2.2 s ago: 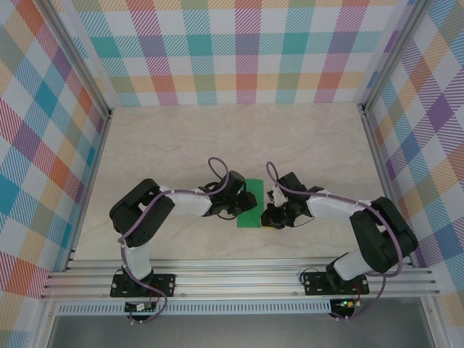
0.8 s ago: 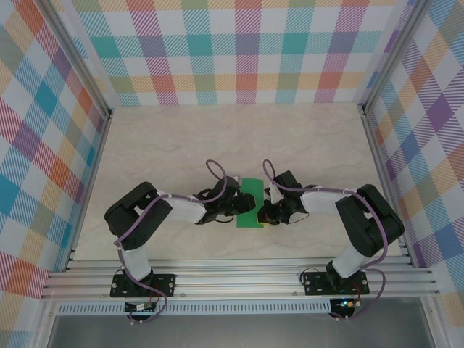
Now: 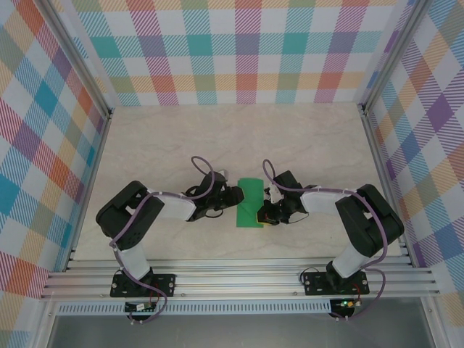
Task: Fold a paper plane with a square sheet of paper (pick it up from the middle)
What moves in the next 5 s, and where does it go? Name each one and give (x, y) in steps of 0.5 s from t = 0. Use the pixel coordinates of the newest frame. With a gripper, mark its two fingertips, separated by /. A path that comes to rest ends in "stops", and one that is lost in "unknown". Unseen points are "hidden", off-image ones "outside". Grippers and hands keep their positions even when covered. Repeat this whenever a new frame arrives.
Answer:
robot's left gripper: (235, 197)/(242, 194) (242, 194)/(245, 194) (246, 204)/(248, 203) (246, 204)/(248, 204) (246, 204)/(248, 203) (246, 204)/(247, 203) (246, 204)/(247, 203) (245, 202)/(248, 201) (245, 199)/(248, 198) (245, 207)/(247, 206) (244, 208)/(246, 207)
robot's right gripper: (258, 222)/(258, 222) (258, 222)/(258, 222) (258, 222)/(259, 222) (248, 213)/(249, 214) (249, 217)/(251, 218) (253, 221)/(255, 222) (260, 225)/(262, 226) (262, 219)/(269, 221) (259, 212)/(268, 216) stops

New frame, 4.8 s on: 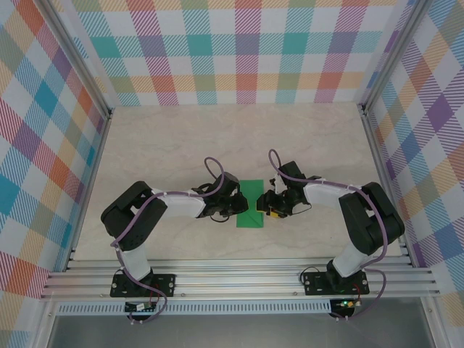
green paper sheet: (250, 204) (250, 203) (249, 203) (260, 198) (271, 192) (273, 191) (261, 195) (249, 199) stops
robot's left gripper: (244, 208)/(247, 207) (244, 208)/(246, 207) (244, 208)/(246, 207) (239, 199)/(242, 198) (210, 196)/(214, 194) (182, 199)/(186, 196) (178, 203)/(183, 199) (216, 199)/(222, 196) (229, 203)/(238, 199) (232, 201)/(240, 196) (234, 200)/(243, 196)
robot's right gripper: (257, 210)/(266, 214) (255, 209)/(261, 212) (255, 210)/(259, 211) (260, 208)/(260, 208) (285, 188)/(285, 188) (261, 207)/(263, 206) (235, 211)/(243, 208) (262, 194)/(272, 196) (258, 200)/(268, 204) (257, 206)/(266, 209) (258, 208)/(266, 212)

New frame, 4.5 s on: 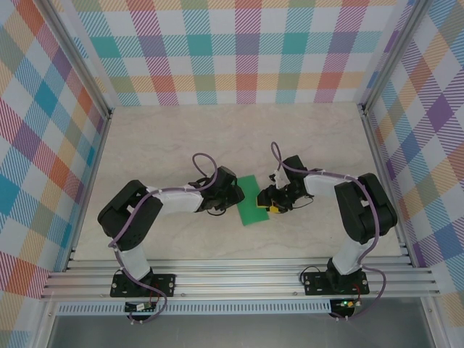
robot's left gripper: (232, 201)/(240, 196) (234, 200)/(243, 196) (234, 200)/(243, 196) (236, 199)/(244, 196) (243, 191)/(251, 188) (235, 192)/(244, 189) (244, 207)/(256, 210) (246, 211)/(260, 223) (248, 214)/(259, 225) (254, 216)/(255, 217) (253, 216)/(253, 216)
robot's right gripper: (257, 206)/(266, 209) (258, 208)/(266, 212) (259, 204)/(267, 208) (258, 199)/(266, 203) (258, 198)/(264, 201) (260, 199)/(263, 201) (261, 201)/(263, 202) (260, 200)/(261, 201) (260, 200)/(261, 200) (260, 200)/(262, 202) (265, 194)/(268, 196)

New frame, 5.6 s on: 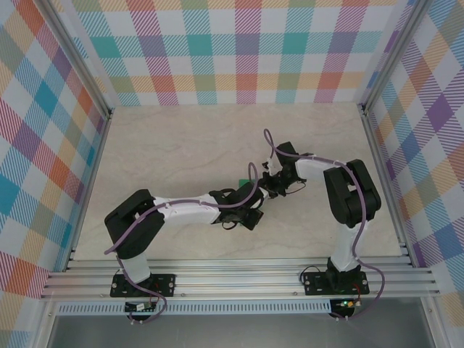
robot's left gripper: (255, 216)/(255, 216) (251, 212)/(253, 214) (250, 210)/(252, 211) (252, 207)/(254, 207) (248, 207)/(248, 208) (251, 208)/(251, 208) (253, 209)/(253, 209) (252, 208)/(252, 208) (249, 210)/(250, 210) stops

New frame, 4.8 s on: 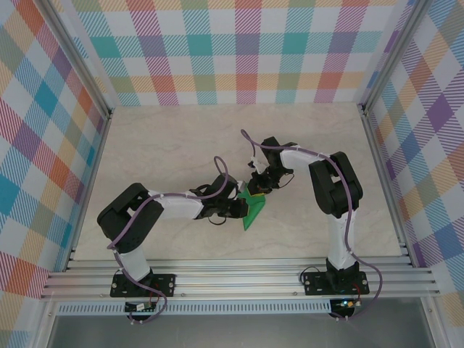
robot's right gripper: (250, 196)/(252, 196) (249, 196)/(252, 196) (249, 196)/(252, 196) (256, 185)/(258, 186) (253, 206)/(254, 207) (251, 209)/(252, 210) (252, 211)/(254, 212) (249, 209)/(251, 210) (251, 213)/(253, 214) (255, 203)/(257, 204) (258, 204)/(260, 205)

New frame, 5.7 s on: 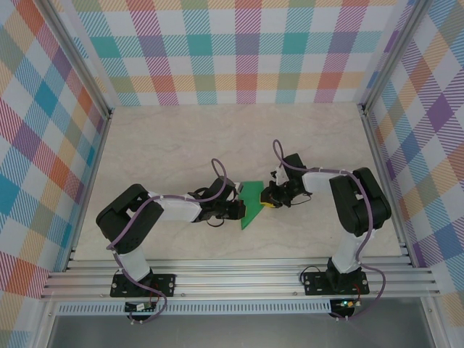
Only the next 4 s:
robot's right gripper: (260, 203)/(262, 204) (257, 207)/(259, 208) (250, 214)/(251, 215) (250, 217)/(252, 218) (246, 220)/(248, 220) (245, 221)/(246, 222) (244, 225)/(245, 225) (241, 228)/(243, 228) (239, 228)/(241, 229)

